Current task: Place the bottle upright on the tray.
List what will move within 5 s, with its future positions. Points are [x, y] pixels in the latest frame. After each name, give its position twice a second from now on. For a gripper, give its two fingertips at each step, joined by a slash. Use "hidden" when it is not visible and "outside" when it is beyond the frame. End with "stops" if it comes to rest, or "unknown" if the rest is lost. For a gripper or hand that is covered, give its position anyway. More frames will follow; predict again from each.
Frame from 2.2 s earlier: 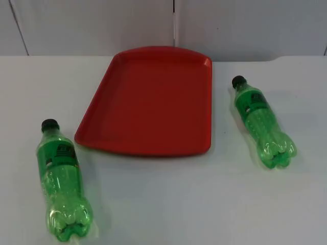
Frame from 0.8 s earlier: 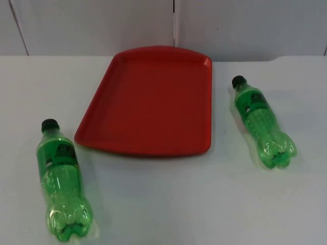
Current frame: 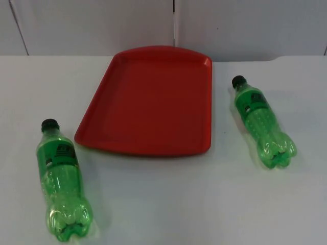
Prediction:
green plastic bottle: [62, 181] [62, 181] [62, 181] [62, 181] [62, 181] [62, 181] [62, 181] [62, 181] [58, 178] [57, 105] hidden
left gripper: outside outside [0, 113]/[72, 95] [28, 136]/[98, 120] [20, 154]/[90, 140] [27, 167]/[93, 151] [29, 177]/[91, 159] [34, 180]/[88, 165] [38, 173]/[81, 165] [39, 96]/[78, 88] outside

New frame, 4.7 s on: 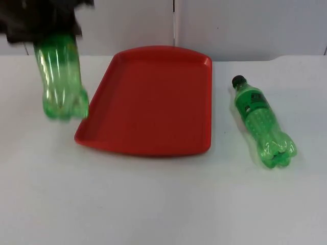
green plastic bottle: [58, 57] hidden hidden hidden [116, 5] [120, 26] [124, 45] [128, 56] [130, 63] [128, 64] [127, 64]
left gripper: [39, 47]/[80, 38] outside outside outside outside outside [109, 20]/[145, 23] [114, 34]/[149, 36] [115, 42]/[153, 45] [111, 39]/[156, 43] [109, 44]/[162, 51]

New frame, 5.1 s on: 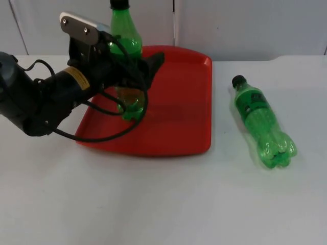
left gripper: [108, 45]/[163, 54] [90, 39]/[148, 51] [72, 33]/[133, 47] [54, 27]/[117, 44] [47, 14]/[111, 24] [40, 2]/[105, 4] outside outside outside outside outside

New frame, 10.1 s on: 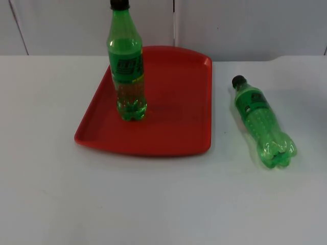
green plastic bottle: [262, 124] [262, 124] [262, 124] [262, 124] [262, 124] [261, 120] [262, 60] [284, 0] hidden hidden [289, 2]
right gripper: outside [255, 30]/[314, 29] [235, 71]/[292, 72] [226, 104]/[279, 105] [232, 126]/[279, 124] [242, 126]/[269, 121] [238, 64]/[269, 58] outside outside outside outside

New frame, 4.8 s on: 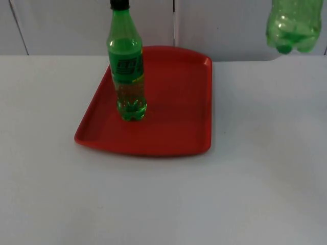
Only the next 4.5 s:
green plastic bottle: [297, 3] [276, 0] [223, 8] [191, 10] [185, 28] [181, 38] [180, 37] stops
right gripper: outside outside [205, 0]/[236, 0] [177, 0]/[204, 0] [169, 18]/[197, 17] [163, 30]/[193, 27] [158, 33]/[198, 27] [152, 35]/[203, 28] [152, 38]/[201, 27] [158, 36]/[198, 17]

